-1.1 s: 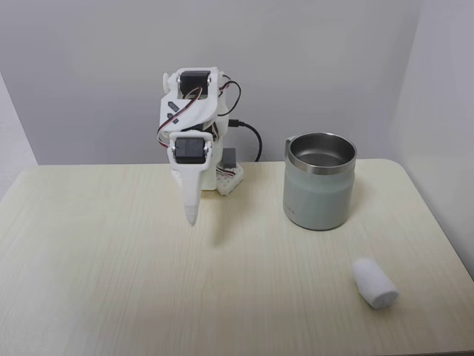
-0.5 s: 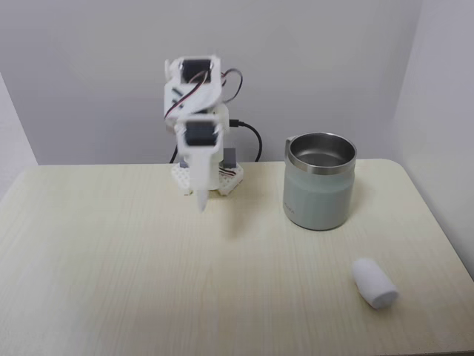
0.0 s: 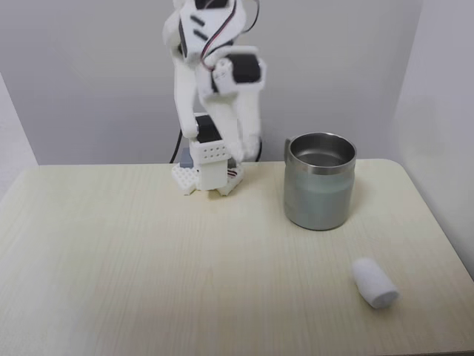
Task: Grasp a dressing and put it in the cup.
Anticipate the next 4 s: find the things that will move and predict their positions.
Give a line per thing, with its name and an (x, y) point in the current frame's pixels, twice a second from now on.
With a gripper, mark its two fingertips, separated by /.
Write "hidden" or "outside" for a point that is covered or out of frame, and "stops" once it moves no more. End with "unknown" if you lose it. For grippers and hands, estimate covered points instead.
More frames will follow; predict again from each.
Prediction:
white gauze roll: (375, 283) (375, 283) (375, 283) (375, 283) (376, 284) (385, 208) (352, 126) (322, 118) hidden
white robot gripper: (240, 161)/(251, 156) (283, 209)/(308, 206) (327, 257)/(364, 255) (355, 287)/(395, 284) (361, 288)/(388, 283) (370, 219)/(397, 210) (339, 140)/(361, 130) (308, 128)/(330, 119) (308, 121)/(343, 108)

